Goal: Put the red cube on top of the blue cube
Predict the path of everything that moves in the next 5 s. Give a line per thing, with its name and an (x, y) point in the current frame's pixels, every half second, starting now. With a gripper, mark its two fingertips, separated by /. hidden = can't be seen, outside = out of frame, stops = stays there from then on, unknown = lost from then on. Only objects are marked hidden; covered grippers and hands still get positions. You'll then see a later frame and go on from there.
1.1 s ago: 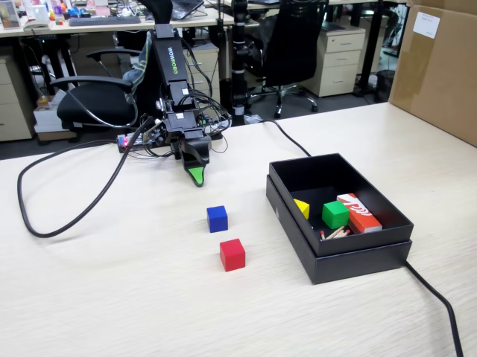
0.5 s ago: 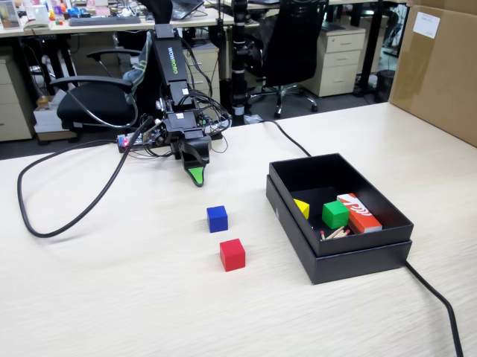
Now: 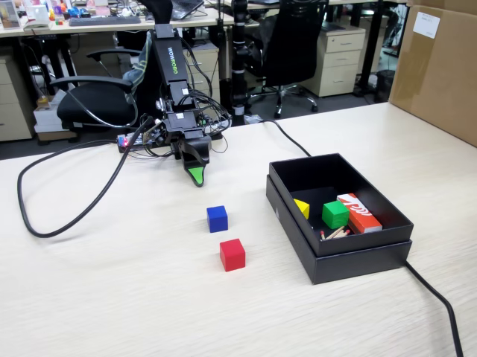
black robot gripper: (200, 185)/(205, 165) (200, 185)/(205, 165) (200, 185)/(205, 165) (200, 185)/(205, 166) (202, 168)/(208, 153) (209, 175)/(216, 169) (218, 205)/(226, 212) (227, 236)/(236, 254) (229, 245)/(238, 265) (230, 248)/(238, 268) (229, 248)/(232, 264)

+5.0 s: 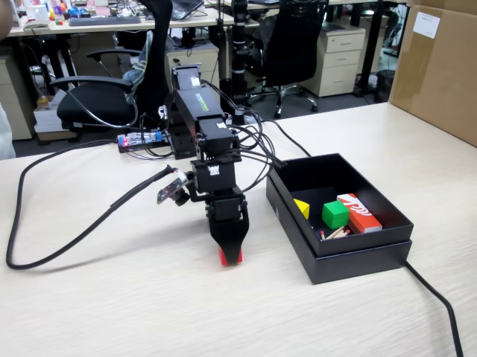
red cube: (230, 251) (218, 177) (214, 177) (214, 190) (214, 198) (216, 202) stops
black robot gripper: (229, 248)/(232, 264) (217, 176)/(219, 189) (212, 177)/(214, 189) (213, 190)/(215, 202) (213, 197)/(215, 210) (214, 200)/(216, 213) (212, 189)/(216, 203) (209, 168)/(214, 182) (204, 154)/(210, 161) (199, 155)/(204, 149) (197, 177)/(205, 173)

